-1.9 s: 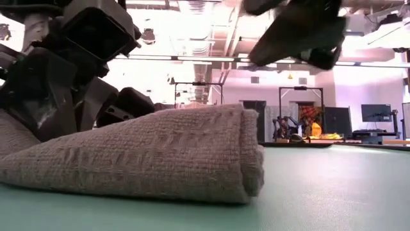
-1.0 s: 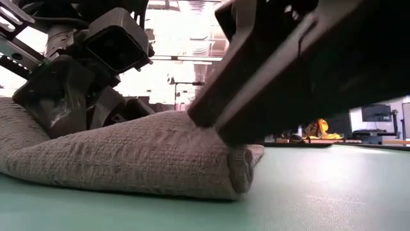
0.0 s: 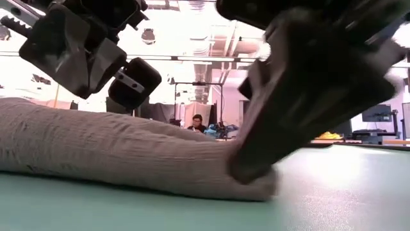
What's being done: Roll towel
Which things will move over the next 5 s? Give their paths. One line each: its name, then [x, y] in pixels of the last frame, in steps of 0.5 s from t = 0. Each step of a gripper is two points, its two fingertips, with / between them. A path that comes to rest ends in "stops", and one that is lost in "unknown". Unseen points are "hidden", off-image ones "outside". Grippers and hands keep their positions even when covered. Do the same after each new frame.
rolled grey towel: [122, 155] [130, 147] [135, 148] [157, 160] [131, 151] [121, 150] [111, 148] [104, 146] [97, 143] [97, 145] [98, 148]
left gripper: [86, 99]/[96, 92] [47, 122]/[64, 118] [29, 137]/[46, 133] [16, 149]/[35, 145] [0, 140]/[13, 136] [0, 142]/[7, 138] [0, 144]/[1, 141] [15, 112]/[17, 108] [33, 71]/[39, 67] outside outside
right gripper: [237, 177]/[232, 149] [219, 129]/[252, 129] [208, 105]/[263, 122] [247, 121]/[301, 135] [238, 141]/[266, 149] [212, 129]/[240, 140] [185, 117]/[213, 130] [183, 125]/[207, 136] [188, 138]/[206, 144] stops

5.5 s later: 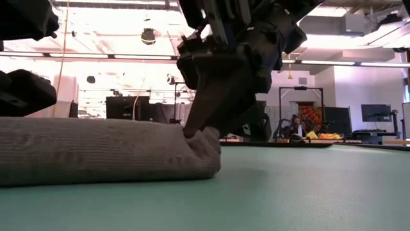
rolled grey towel: [99, 151] [88, 149] [85, 146] [89, 147] [93, 147] [96, 148] [96, 148] [95, 148] [95, 147] [96, 142] [94, 141]
right gripper: [187, 133]/[205, 140] [193, 110]/[215, 114] [138, 138]/[151, 141] [154, 138]/[165, 140] [170, 138]/[180, 139] [182, 139]/[192, 139] [181, 141]/[192, 142] [180, 144]/[192, 145] [181, 146]/[193, 148] [187, 146]/[199, 148] [192, 138]/[202, 140]

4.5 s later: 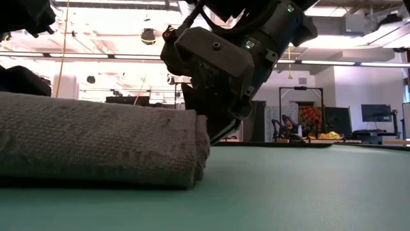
rolled grey towel: [96, 142] [94, 141] [85, 148] [83, 149] [81, 149] [85, 148] [90, 145] [90, 144] [90, 144] [94, 146] [96, 148]
left gripper: outside outside outside outside outside outside outside outside [35, 64]/[54, 61] [44, 116]/[59, 112] [49, 148]/[61, 142]
right gripper: [187, 146]/[199, 148] [192, 138]/[202, 140] [156, 82]/[154, 77] [136, 122]/[144, 108] [116, 162]/[135, 138] [119, 164]/[145, 149] [135, 146]/[164, 147] [139, 150]/[167, 149] [144, 145]/[169, 146] [150, 121]/[176, 133] [162, 98]/[180, 107]

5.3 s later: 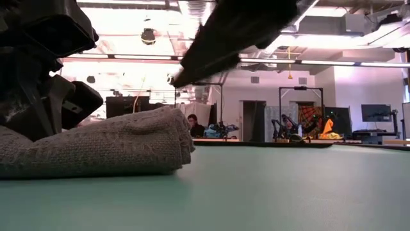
rolled grey towel: [96, 148] [95, 146] [94, 143] [96, 141] [101, 139] [106, 147] [105, 148] [100, 147] [96, 148] [84, 147] [91, 142]
left gripper: [49, 148]/[61, 142] [51, 134]/[63, 130] [54, 121]/[65, 117] [58, 108]/[67, 104] [69, 92]/[77, 92] [60, 128]/[70, 125] [41, 145]/[55, 140] [28, 146]/[43, 141] [27, 146]/[41, 141] [13, 137]/[26, 133] [13, 126]/[28, 123]
right gripper: [176, 85]/[181, 80] [170, 108]/[182, 103] [165, 131]/[184, 127] [165, 144]/[192, 145] [179, 137]/[202, 142] [178, 134]/[200, 141] [180, 109]/[197, 109] [183, 103]/[177, 92] [177, 130]/[160, 115] [155, 156]/[145, 137] [170, 150]/[165, 138]

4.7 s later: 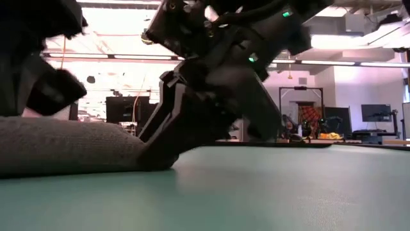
rolled grey towel: [77, 146] [100, 139] [109, 134] [97, 135] [92, 139] [90, 143] [91, 145] [88, 145] [86, 144] [82, 143] [79, 143]
left gripper: [3, 132]/[16, 127] [19, 122]/[37, 121] [42, 110]/[63, 112] [74, 104]/[89, 107] [83, 120]/[93, 117] [57, 132]/[68, 129] [50, 136]/[62, 132] [40, 137]/[51, 133] [40, 137]/[52, 133] [21, 138]/[35, 134] [18, 138]/[32, 135]
right gripper: [142, 164]/[137, 142] [189, 140]/[183, 135] [197, 124]/[201, 132] [167, 124]/[190, 135] [157, 128]/[179, 138] [138, 117]/[161, 133] [140, 126]/[153, 133] [144, 140]/[153, 142] [160, 139]/[168, 139] [150, 62]/[149, 58] [137, 85]/[134, 73]

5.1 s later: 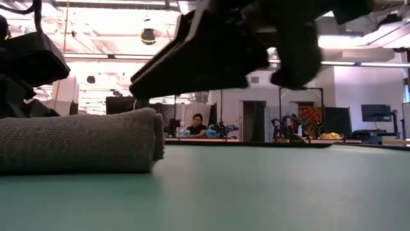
left gripper: [18, 138]/[32, 135] [26, 131]/[41, 129] [35, 125]/[49, 123] [36, 117]/[49, 115] [22, 120]/[35, 118] [9, 134]/[23, 131] [9, 135]/[23, 132] [8, 135]/[22, 132] [0, 135]/[13, 132] [0, 135]/[11, 132] [0, 134]/[8, 131]
right gripper: [135, 95]/[132, 82] [131, 113]/[141, 105] [127, 131]/[150, 129] [128, 134]/[155, 138] [133, 124]/[157, 132] [130, 108]/[149, 123] [115, 116]/[132, 128] [126, 143]/[135, 145] [138, 148]/[146, 148] [151, 147]/[158, 146] [155, 128]/[158, 126]

